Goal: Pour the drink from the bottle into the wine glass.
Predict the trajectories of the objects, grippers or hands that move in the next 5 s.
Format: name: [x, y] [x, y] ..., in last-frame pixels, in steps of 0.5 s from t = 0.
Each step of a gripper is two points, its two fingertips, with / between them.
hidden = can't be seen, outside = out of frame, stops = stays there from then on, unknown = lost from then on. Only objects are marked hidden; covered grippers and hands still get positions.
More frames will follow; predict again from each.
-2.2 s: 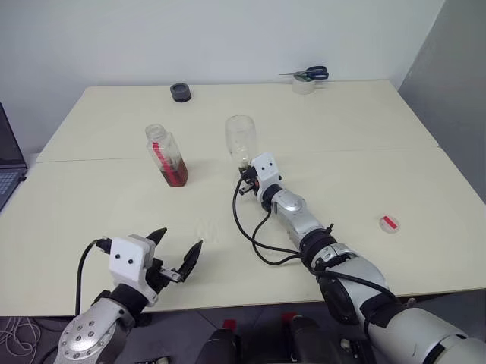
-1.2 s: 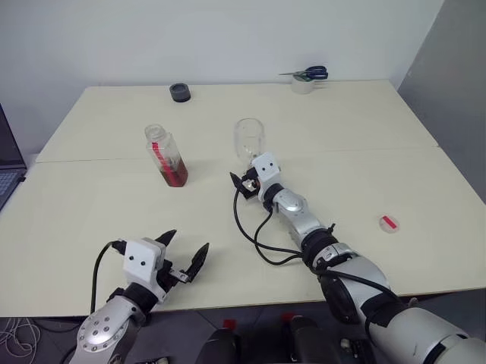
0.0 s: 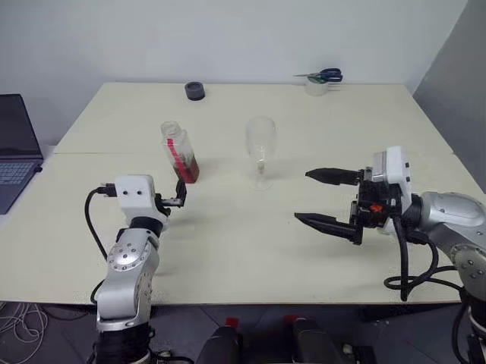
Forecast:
clear bottle with red stripe: [181, 153] [181, 153] [181, 153] [181, 153] [181, 153] [179, 153] [178, 144] [196, 96] [208, 99] [212, 98] [214, 94]
left gripper: [143, 180]/[181, 179] [147, 176]/[186, 174] [153, 167]/[191, 165] [153, 161]/[190, 159] [158, 156]/[194, 154] [162, 150]/[195, 150] [168, 139]/[192, 140] [187, 89]/[214, 99] [196, 86]/[216, 109] [208, 83]/[215, 111] [216, 79]/[213, 109]
right gripper: [294, 214]/[305, 174] [292, 208]/[305, 168] [291, 204]/[305, 165] [291, 200]/[307, 162] [292, 195]/[309, 160] [292, 191]/[311, 158] [290, 178]/[313, 148] [283, 148]/[315, 124] [274, 152]/[304, 125] [269, 153]/[300, 125] [268, 153]/[299, 124]

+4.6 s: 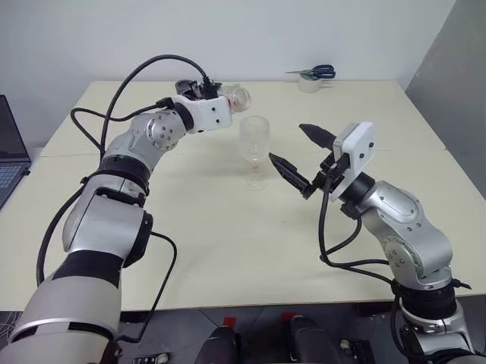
clear bottle with red stripe: [213, 97] [214, 93] [215, 90] [217, 86] [218, 84] [216, 81] [213, 82] [212, 80] [211, 71] [194, 80] [173, 132]
left gripper: [210, 82]/[214, 111] [218, 79]/[213, 108] [220, 76]/[213, 105] [222, 71]/[214, 101] [224, 68]/[214, 98] [224, 66]/[211, 95] [222, 67]/[208, 95] [219, 64]/[209, 93] [211, 53]/[217, 82] [182, 73]/[208, 85] [163, 130]/[187, 130]
right gripper: [269, 153]/[299, 125] [267, 152]/[298, 124] [268, 152]/[299, 124] [268, 152]/[300, 125] [269, 152]/[300, 125] [269, 152]/[300, 125] [268, 152]/[299, 125] [267, 153]/[298, 125] [268, 157]/[298, 128] [275, 187]/[297, 151] [284, 223]/[298, 182]

